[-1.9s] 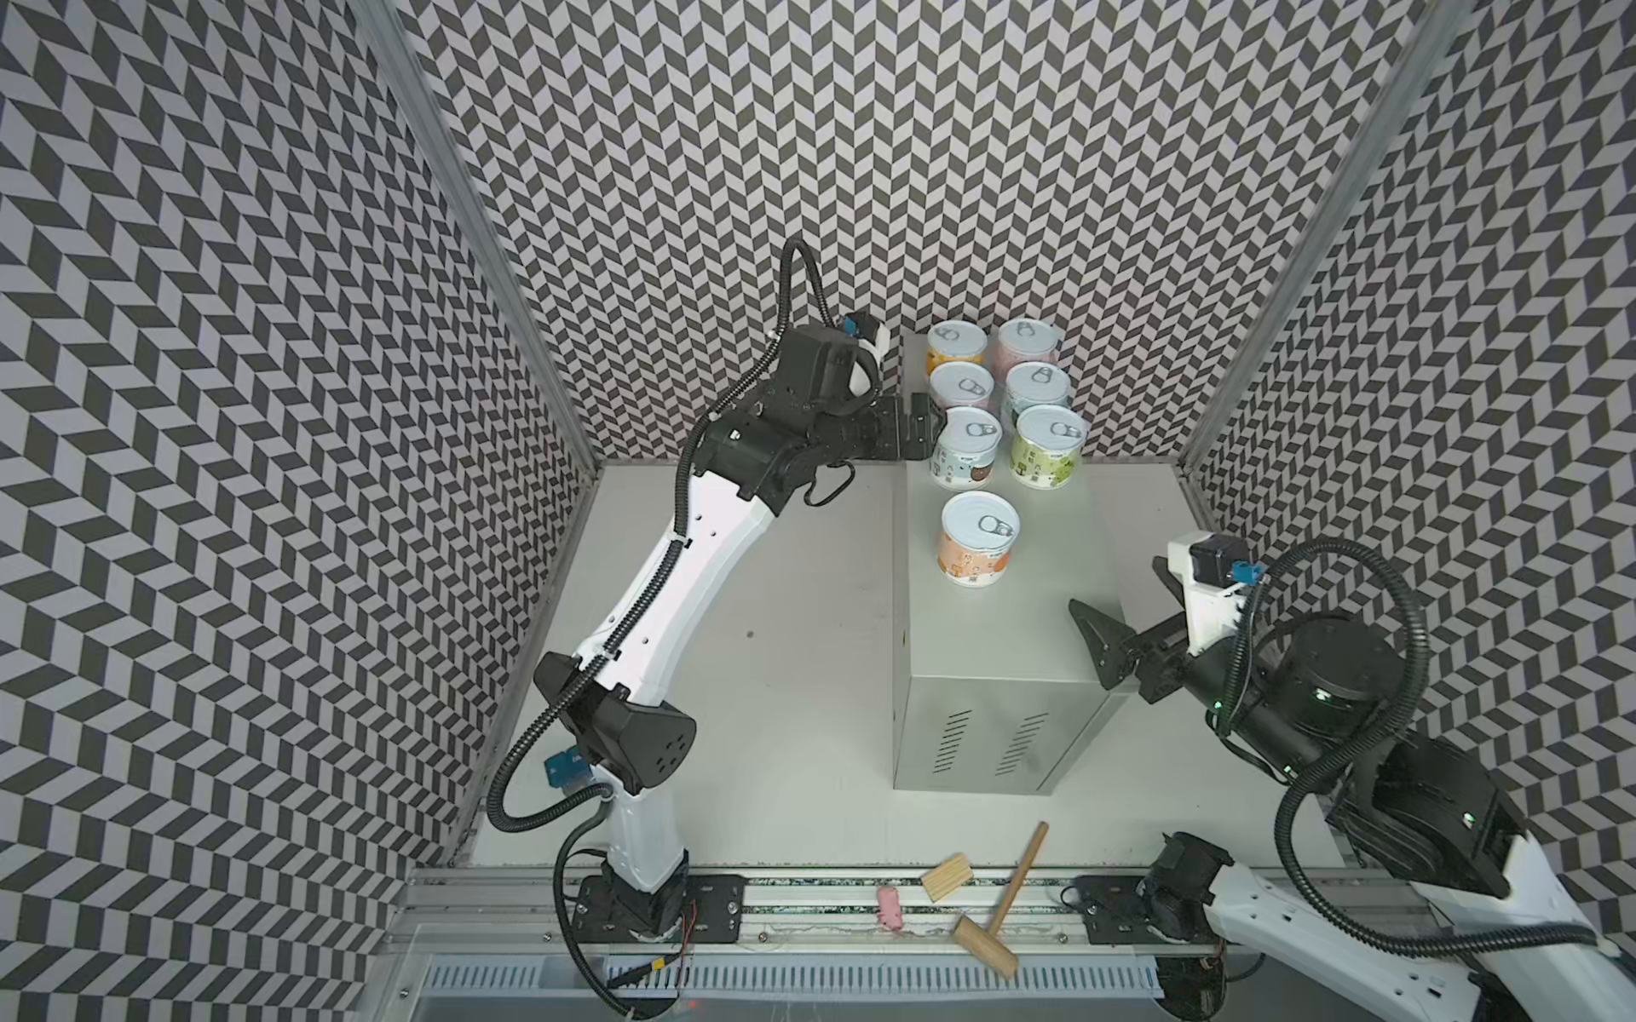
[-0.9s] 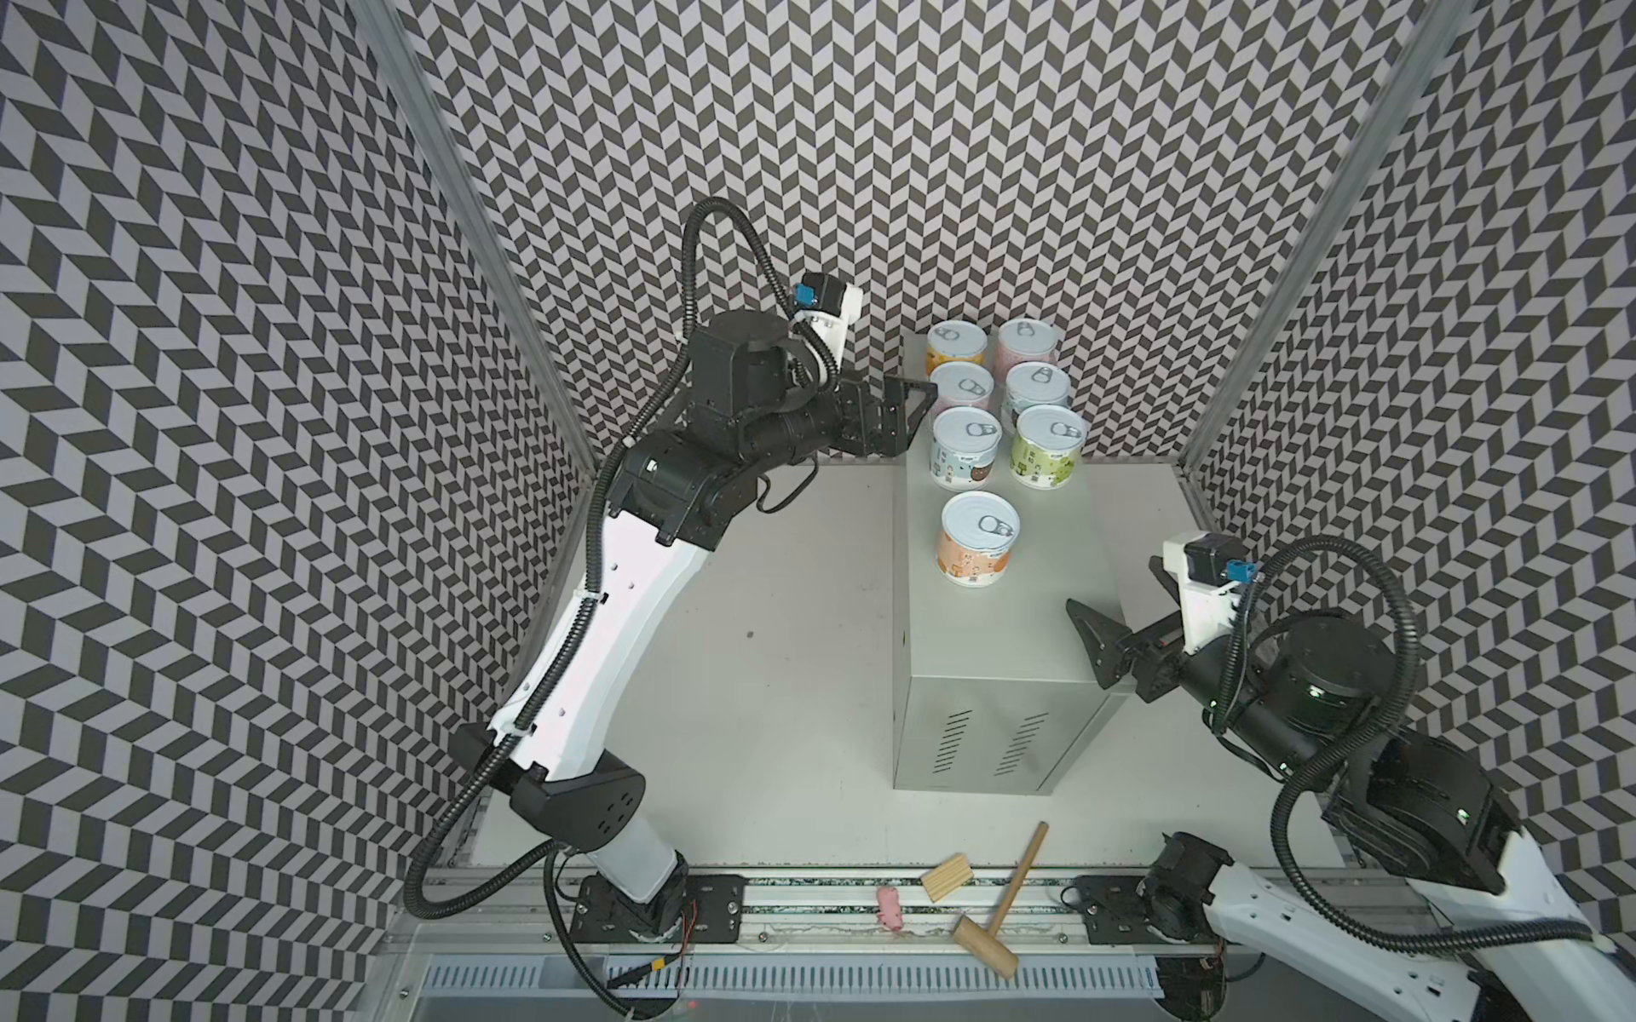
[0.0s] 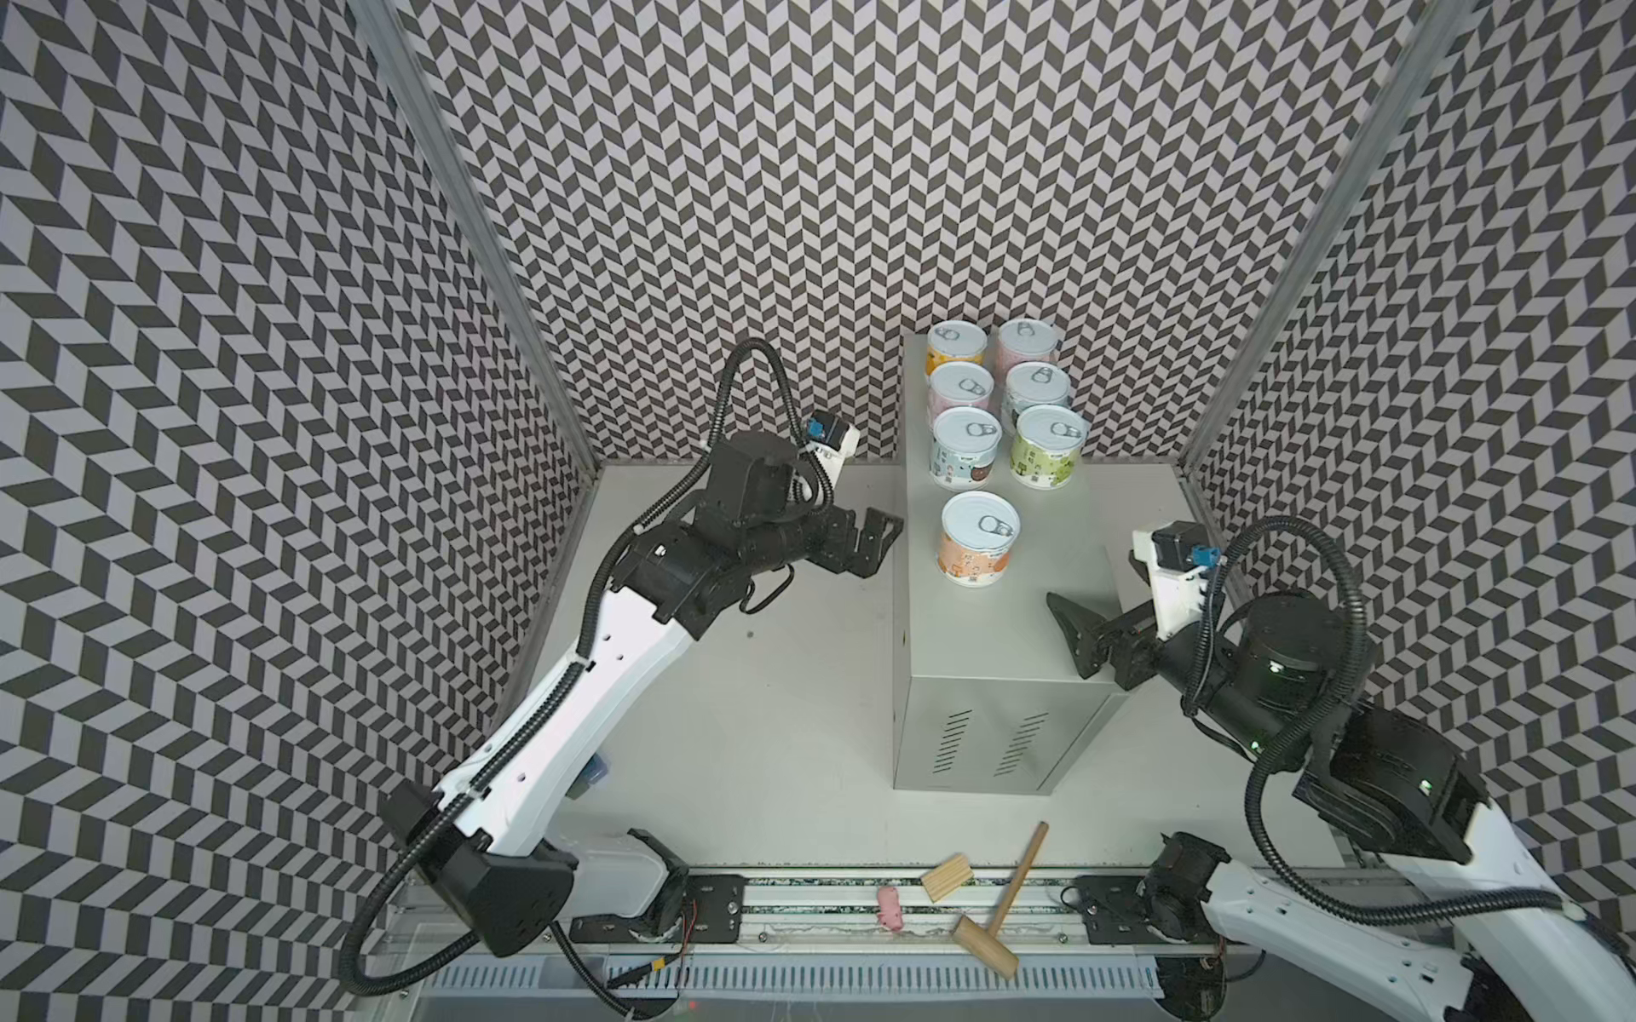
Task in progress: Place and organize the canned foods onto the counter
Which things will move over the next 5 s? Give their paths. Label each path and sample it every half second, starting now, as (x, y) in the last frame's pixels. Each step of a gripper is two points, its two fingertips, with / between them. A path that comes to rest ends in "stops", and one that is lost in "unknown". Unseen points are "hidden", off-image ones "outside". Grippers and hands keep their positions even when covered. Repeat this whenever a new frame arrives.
orange-labeled can: (977, 537) (977, 537) (977, 537) (977, 537) (978, 526) (977, 514) (977, 505) stops
robot's left gripper: (837, 498)/(903, 525) (878, 548)/(940, 602) (898, 539)/(962, 588) (913, 530)/(971, 575) (924, 518)/(978, 561) (911, 501)/(966, 541) (908, 496)/(961, 536) (908, 496)/(961, 536) (904, 494)/(959, 534) (877, 479)/(934, 515) (861, 471)/(919, 504)
robot's right gripper: (1050, 593)/(1124, 554) (1030, 587)/(1102, 548) (1015, 584)/(1085, 543) (1012, 573)/(1069, 537) (991, 565)/(1039, 534) (989, 547)/(1038, 521) (986, 537)/(1035, 513) (978, 531)/(1025, 505) (974, 532)/(1020, 504) stops

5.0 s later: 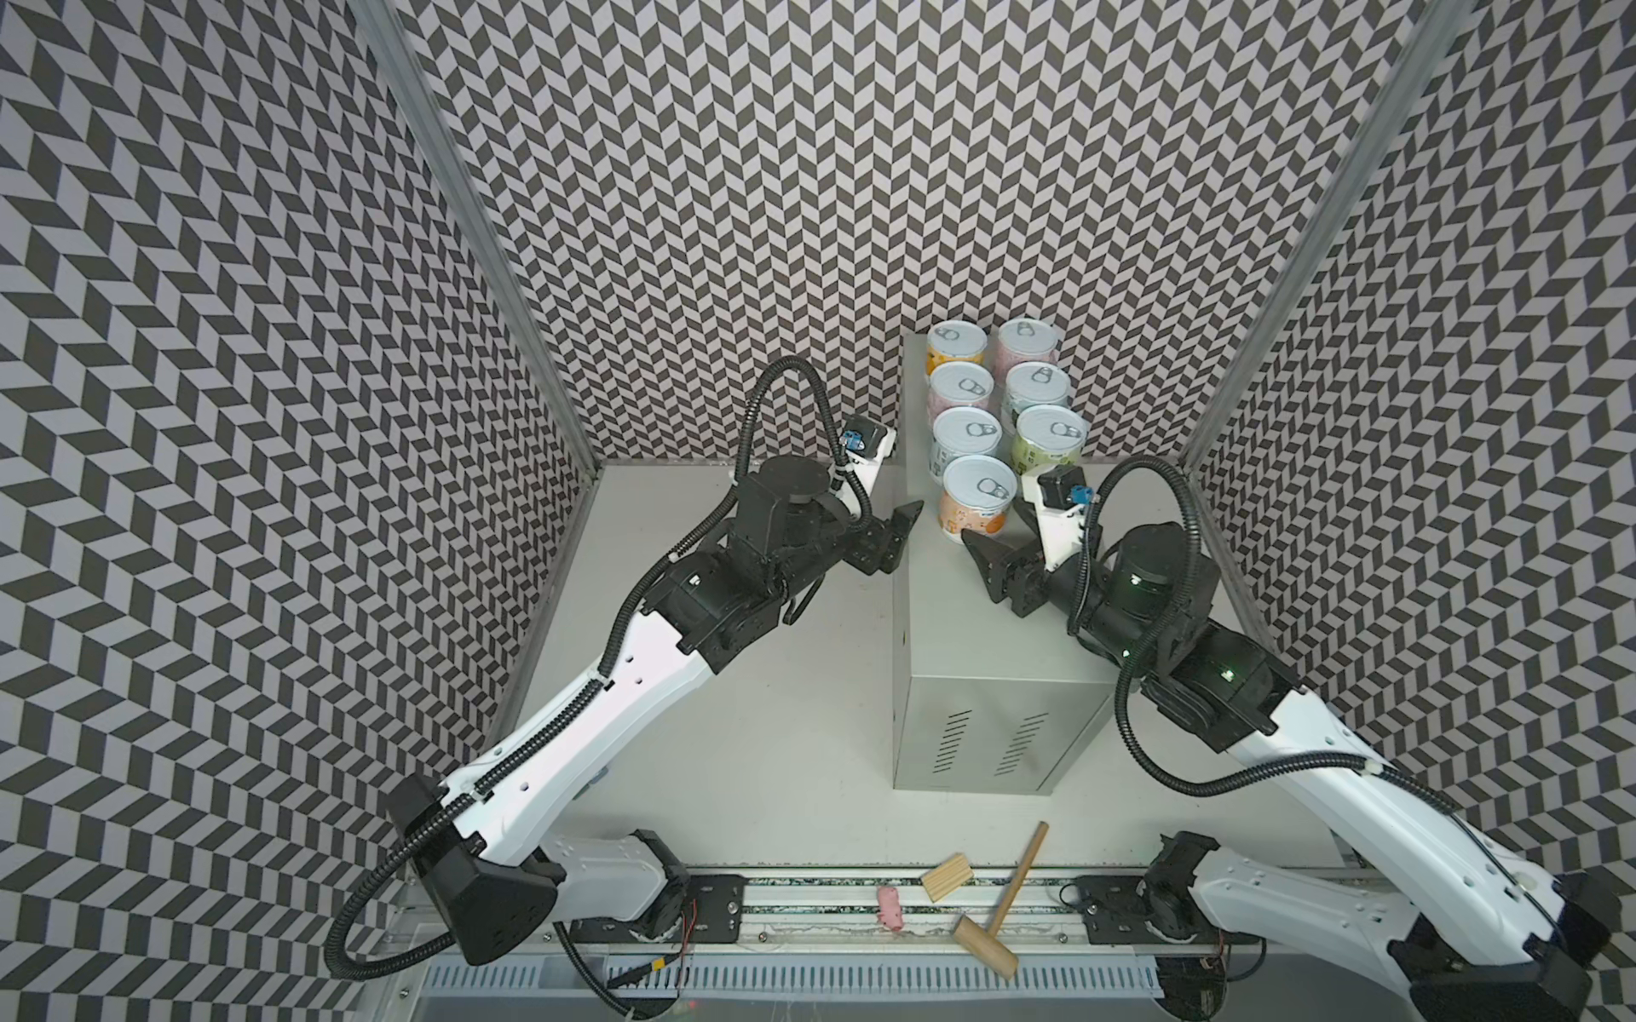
robot's left gripper: (861, 471)/(919, 504) (866, 469)/(923, 501) (869, 469)/(926, 502) (879, 471)/(934, 505) (881, 472)/(935, 506) (880, 472)/(934, 505) (879, 471)/(934, 504) (865, 463)/(933, 502) (802, 432)/(883, 464) (662, 462)/(739, 453) (666, 529)/(733, 517)
robot's right gripper: (964, 531)/(1009, 501) (960, 530)/(1004, 500) (954, 528)/(998, 497) (954, 528)/(999, 496) (955, 527)/(1000, 495) (954, 528)/(998, 496) (953, 529)/(998, 496) (955, 529)/(1019, 490) (1063, 502)/(1147, 481) (1179, 478)/(1272, 494) (1148, 519)/(1215, 542)

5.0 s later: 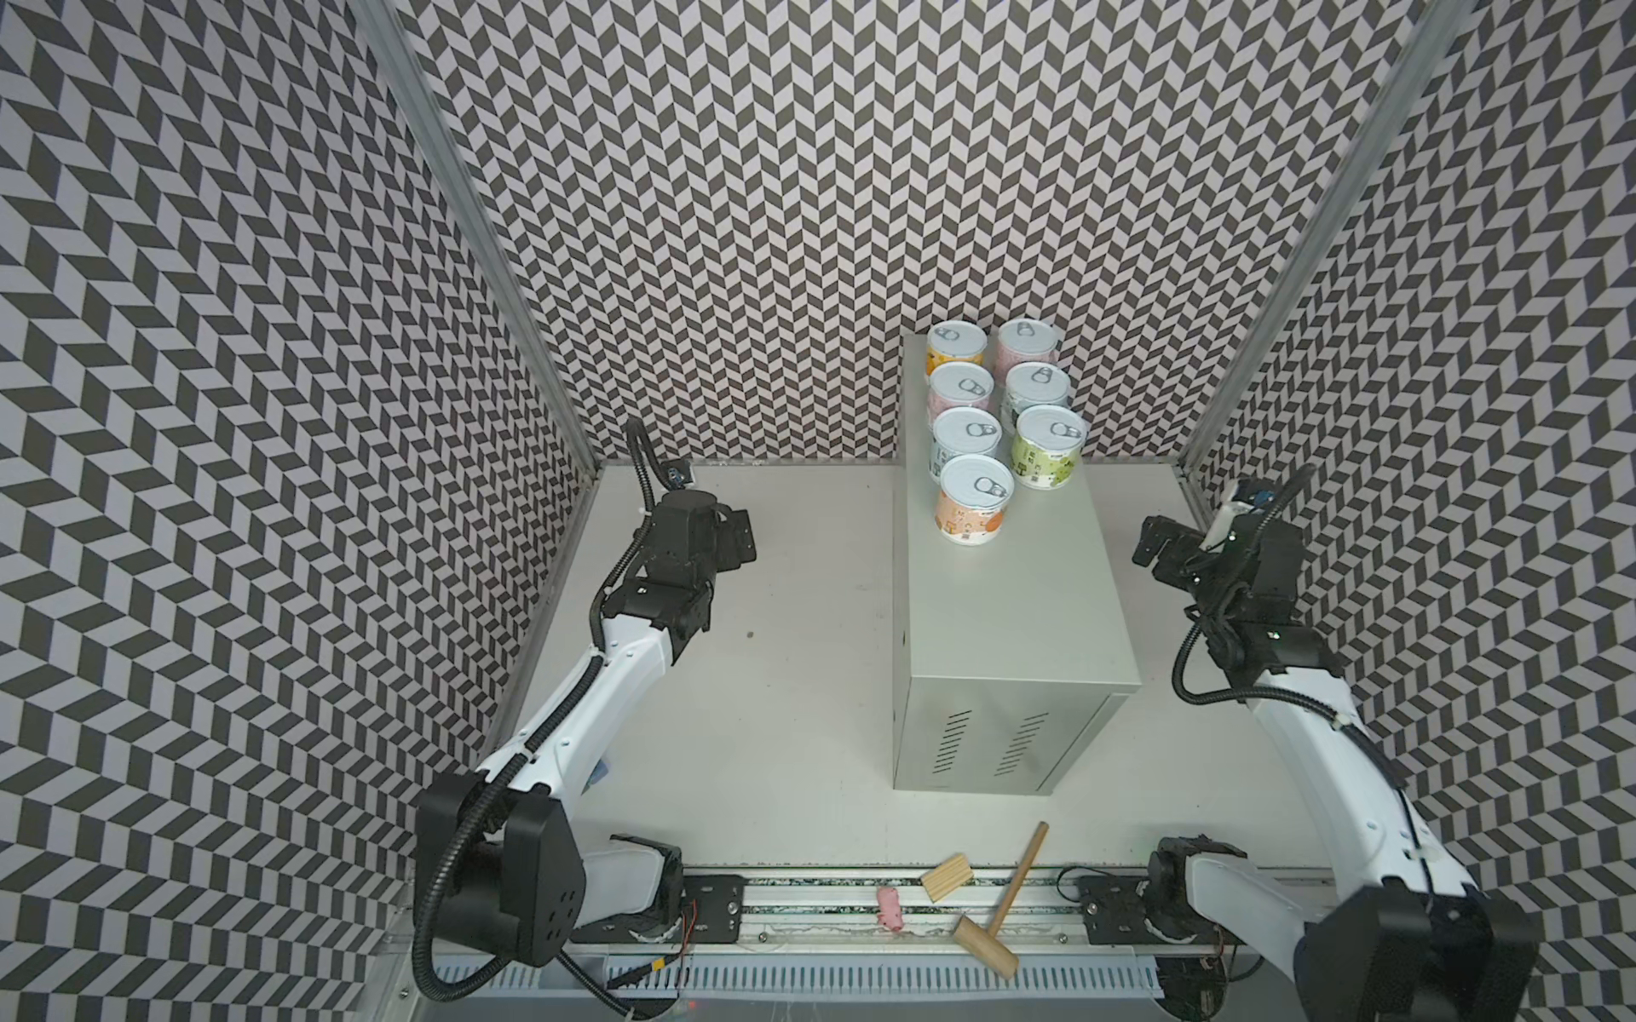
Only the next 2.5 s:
robot's left gripper: (666, 529)/(733, 517) (623, 609)/(686, 586) (640, 591)/(701, 577) stops
robot's right gripper: (1148, 519)/(1215, 542) (1090, 567)/(1147, 584) (1081, 558)/(1141, 567) (1090, 587)/(1154, 595) stops

